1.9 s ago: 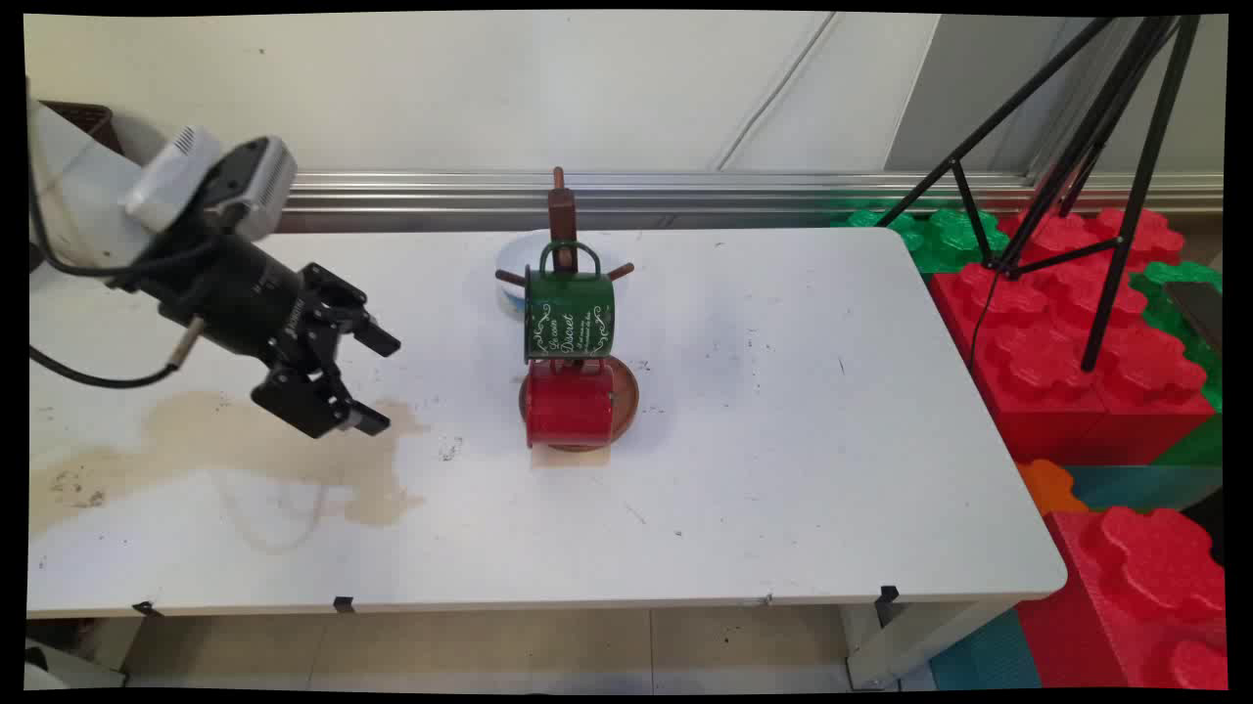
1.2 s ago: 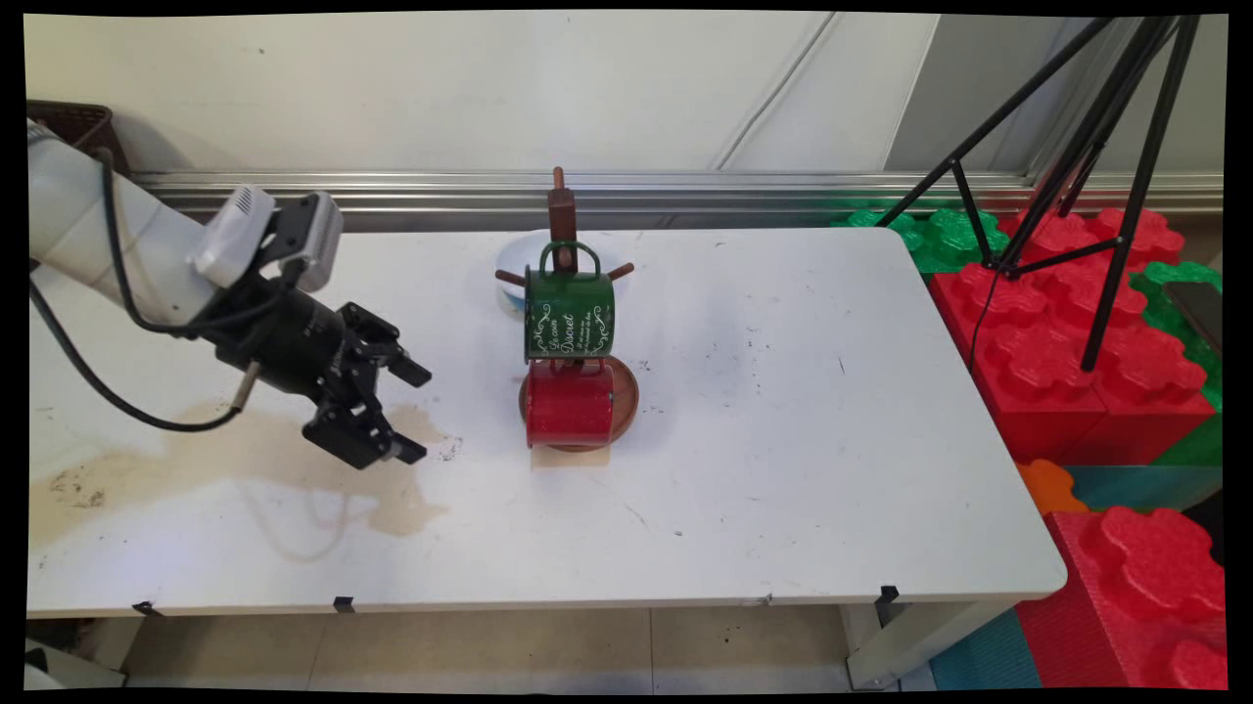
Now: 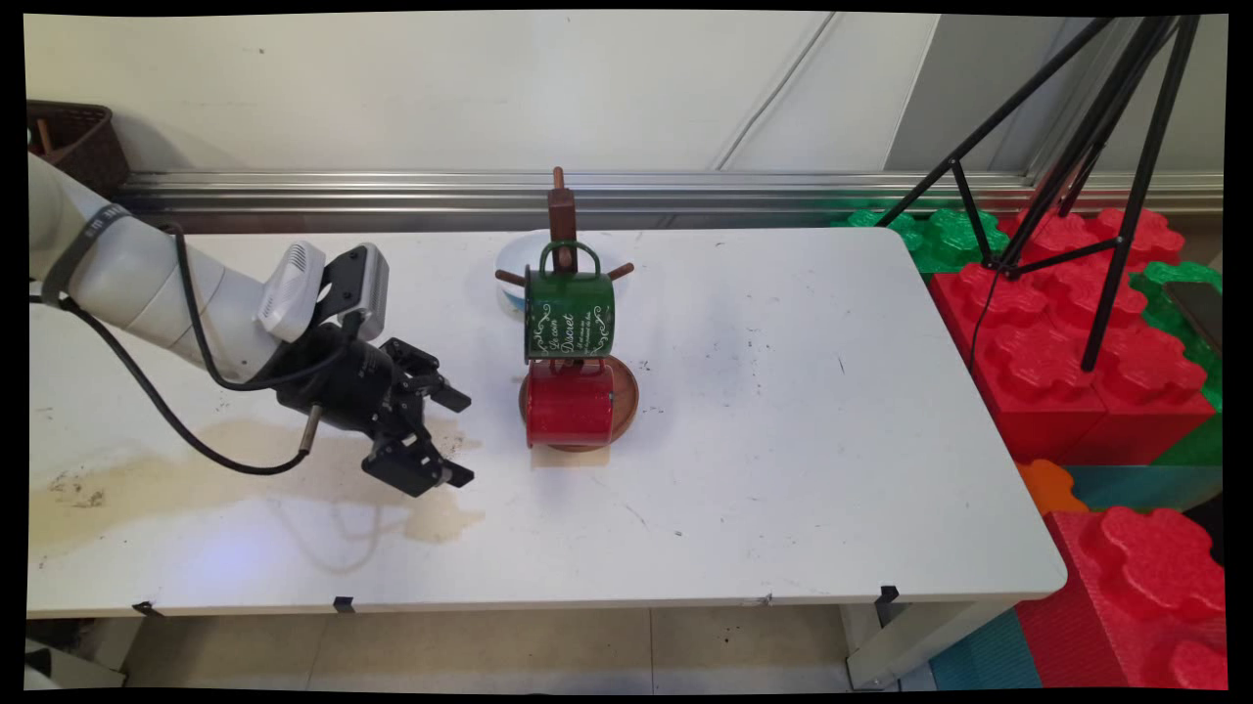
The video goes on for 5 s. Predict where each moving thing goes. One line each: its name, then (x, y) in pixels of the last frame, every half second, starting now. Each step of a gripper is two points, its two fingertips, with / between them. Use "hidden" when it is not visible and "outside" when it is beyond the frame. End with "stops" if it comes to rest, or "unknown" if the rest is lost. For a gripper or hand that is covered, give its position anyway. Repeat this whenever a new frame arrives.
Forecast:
black two-finger gripper: (468, 405)/(470, 477) (485, 396)/(491, 469) (500, 390)/(510, 462) (504, 394)/(515, 465) (508, 398)/(521, 467) (515, 400)/(530, 468) (524, 400)/(540, 466) (531, 404)/(545, 467) (537, 411)/(549, 461) (544, 421)/(552, 452) (551, 431)/(555, 443)

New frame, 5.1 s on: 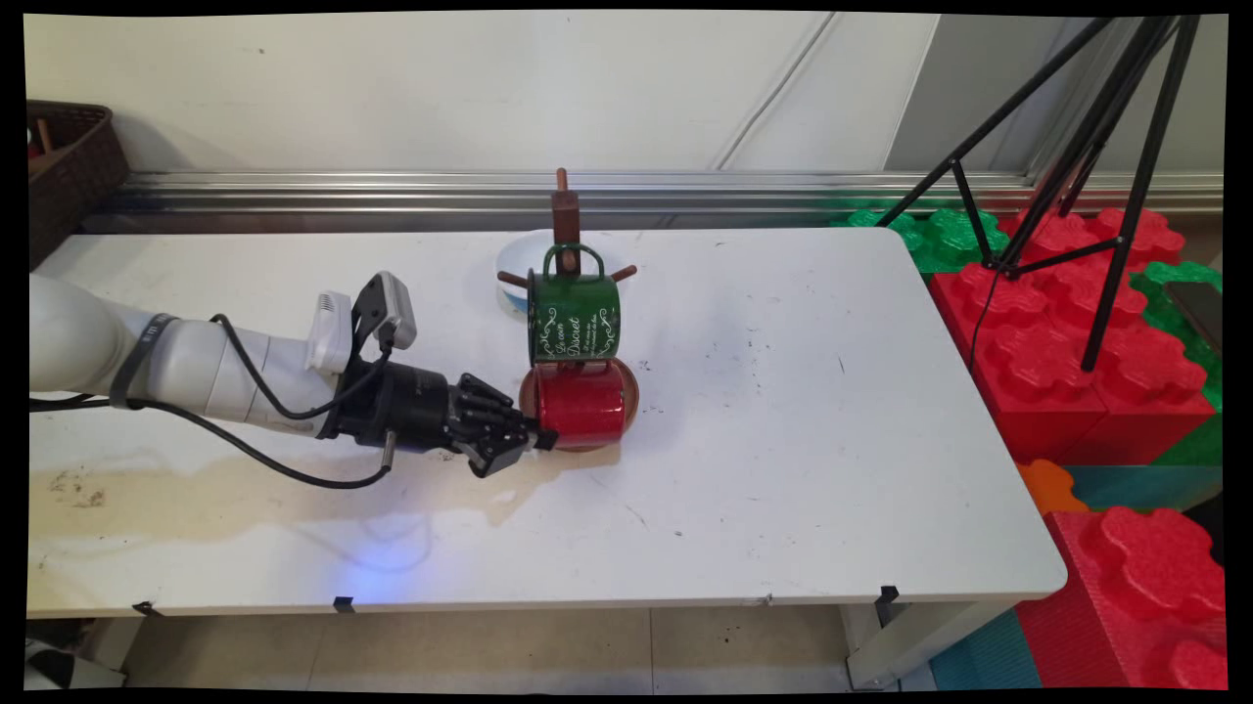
red enamel mug: (580, 403) (583, 409) (587, 416) (593, 433) (590, 450) (568, 461) (533, 466) (491, 462) (461, 441) (431, 410) (405, 387)
black two-finger gripper: (552, 432)/(556, 442) (554, 439)/(558, 448) (556, 445)/(560, 455) (560, 462)/(562, 472) (553, 481)/(553, 490) (528, 492)/(525, 502) (490, 496)/(487, 506) (447, 487)/(443, 497) (415, 464)/(409, 473) (385, 428)/(380, 437) (362, 397)/(355, 407)

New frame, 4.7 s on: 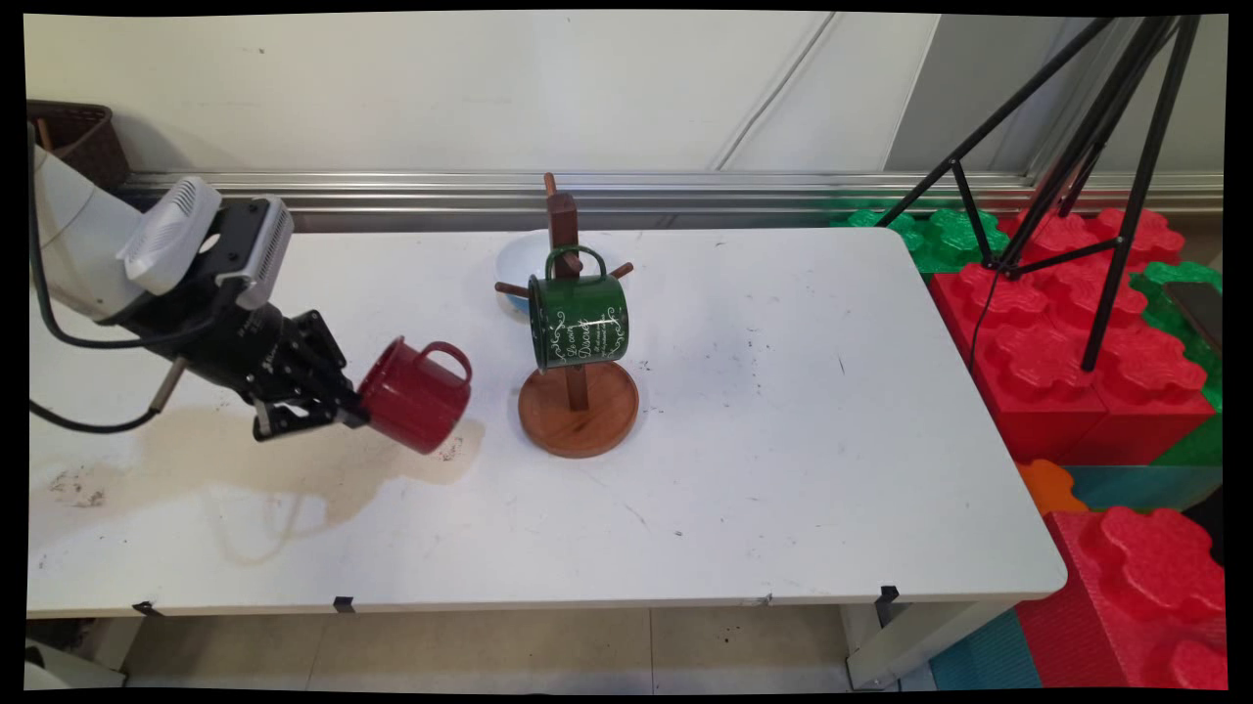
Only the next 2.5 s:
red enamel mug: (415, 395) (397, 380) (379, 364) (365, 357) (354, 355) (348, 354)
black two-finger gripper: (370, 409)/(364, 418) (355, 388)/(348, 397) (339, 366)/(332, 376) (327, 358)/(319, 368) (318, 358)/(310, 368) (313, 358)/(305, 368)

